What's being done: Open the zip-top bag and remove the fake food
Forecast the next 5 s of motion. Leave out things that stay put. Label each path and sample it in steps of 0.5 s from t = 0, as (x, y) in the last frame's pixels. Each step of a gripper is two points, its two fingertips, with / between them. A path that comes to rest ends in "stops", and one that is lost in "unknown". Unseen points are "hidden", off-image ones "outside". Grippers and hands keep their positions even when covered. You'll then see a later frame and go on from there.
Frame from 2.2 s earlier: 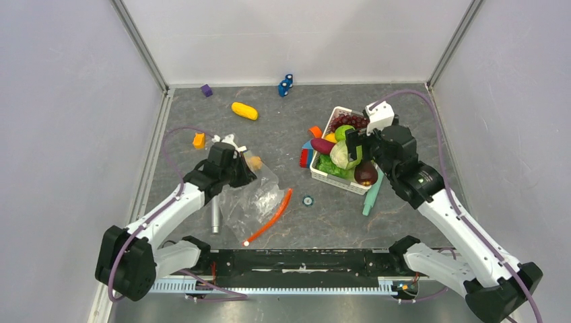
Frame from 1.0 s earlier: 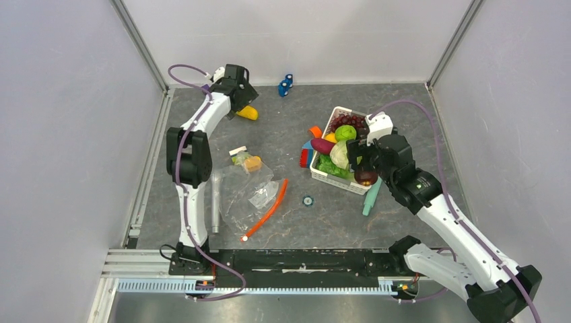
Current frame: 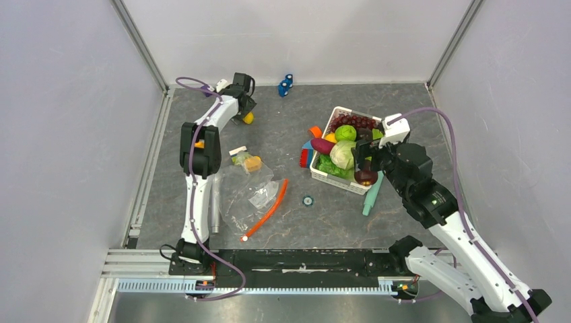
yellow fake vegetable: (244, 113) (246, 115) (280, 122) (320, 150) (330, 152) (335, 151) (352, 142) (368, 136) hidden hidden hidden
robot's left gripper: (240, 120)/(250, 109) (245, 119)/(253, 111) (280, 115)/(287, 114) (317, 152)/(322, 156) (330, 156)/(334, 161) (332, 156)/(336, 161) (310, 148)/(321, 153) (273, 148)/(287, 148) (268, 156)/(283, 155) stops
robot's right gripper: (353, 147)/(381, 139) (353, 141)/(381, 132) (334, 135)/(356, 127) (329, 143)/(343, 139) (329, 146)/(339, 142) (332, 145)/(336, 143) (340, 138)/(348, 136) (377, 128)/(389, 128) (387, 130)/(398, 128) (373, 135)/(383, 131) (367, 142)/(376, 138)

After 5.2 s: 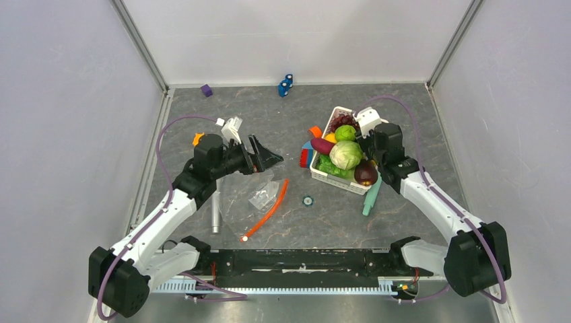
yellow fake vegetable: hidden hidden hidden hidden hidden hidden hidden hidden (432, 193) (398, 124) (379, 106)
robot's left gripper: (267, 160)/(282, 158) (267, 161)/(282, 158) (267, 160)/(282, 158) (268, 160)/(282, 158) (274, 166)/(287, 164) (275, 168)/(288, 166) (276, 169)/(289, 167) (277, 169)/(290, 167) (275, 166)/(289, 165) (263, 149)/(278, 148) (261, 148)/(276, 147)
robot's right gripper: (366, 143)/(375, 138) (364, 142)/(375, 136) (362, 143)/(378, 135) (395, 129)/(417, 132) (424, 175)/(448, 186) (437, 194)/(460, 209) (445, 208)/(465, 228) (443, 207)/(453, 219) (432, 192)/(441, 202) (397, 120)/(409, 121) (375, 108)/(385, 107)

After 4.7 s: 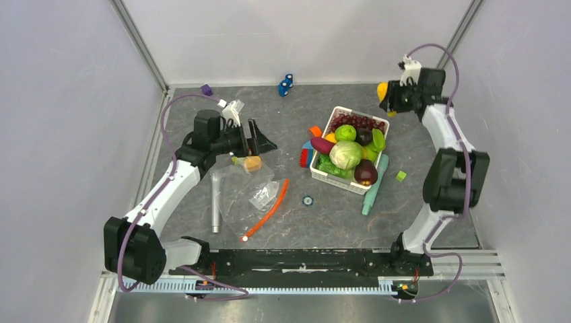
yellow fake vegetable: (386, 99) (376, 110) (377, 116) (378, 123) stops
robot's left gripper: (261, 148)/(276, 147) (261, 148)/(276, 147) (261, 149)/(276, 147) (261, 149)/(276, 147) (261, 149)/(276, 147) (261, 149)/(276, 147) (262, 149)/(276, 148) (261, 149)/(276, 147) (258, 149)/(273, 147) (235, 153)/(255, 150) (220, 174)/(242, 173)
robot's right gripper: (382, 105)/(393, 103) (372, 114)/(381, 115) (372, 121)/(381, 123) (373, 128)/(383, 130) (372, 129)/(383, 131) (371, 129)/(386, 132) (370, 127)/(387, 131) (369, 126)/(388, 129) (379, 112)/(403, 116) (382, 141)/(405, 148) (390, 157)/(415, 163)

